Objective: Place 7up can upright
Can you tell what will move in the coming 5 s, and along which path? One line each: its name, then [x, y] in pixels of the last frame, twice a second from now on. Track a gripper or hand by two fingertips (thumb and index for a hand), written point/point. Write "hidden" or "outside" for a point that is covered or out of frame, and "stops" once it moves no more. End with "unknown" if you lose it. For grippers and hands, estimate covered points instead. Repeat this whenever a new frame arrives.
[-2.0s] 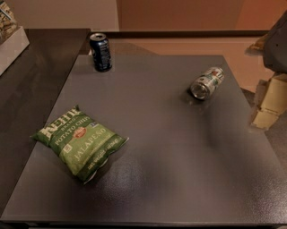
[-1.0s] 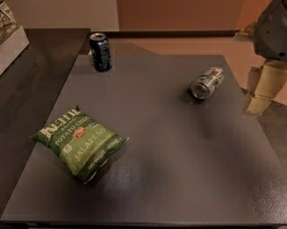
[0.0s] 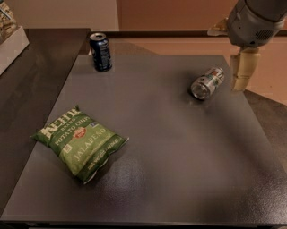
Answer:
robot gripper: [209, 33]/[236, 92] [201, 35]/[232, 87] [195, 38]/[230, 84] [194, 39]/[230, 85] [190, 42]/[230, 86] [189, 48]/[234, 87] [189, 53]/[237, 89] [189, 59]/[236, 90] [192, 65]/[230, 89] [195, 72]/[224, 88] [198, 73]/[217, 86]

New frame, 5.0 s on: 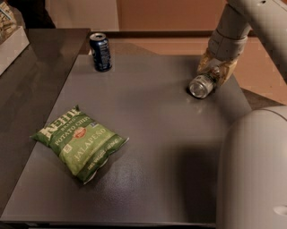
silver and green 7up can: [206, 82] [206, 75] [205, 71] [201, 68] [194, 64] [190, 59] [187, 58] [187, 58] [186, 61] [186, 66] [185, 70]
robot gripper: [198, 73]/[217, 86] [198, 66]/[219, 79] [196, 61]/[217, 74] [191, 55]/[213, 69] [184, 50]/[205, 63] [181, 46]/[200, 55] [177, 47]/[196, 49] [176, 48]/[196, 48] [176, 53]/[196, 51] [175, 59]/[197, 56] [174, 65]/[197, 60]
human hand: outside [91, 4]/[88, 6] [121, 7]/[117, 9] [151, 11]/[147, 13] outside outside outside outside outside outside outside

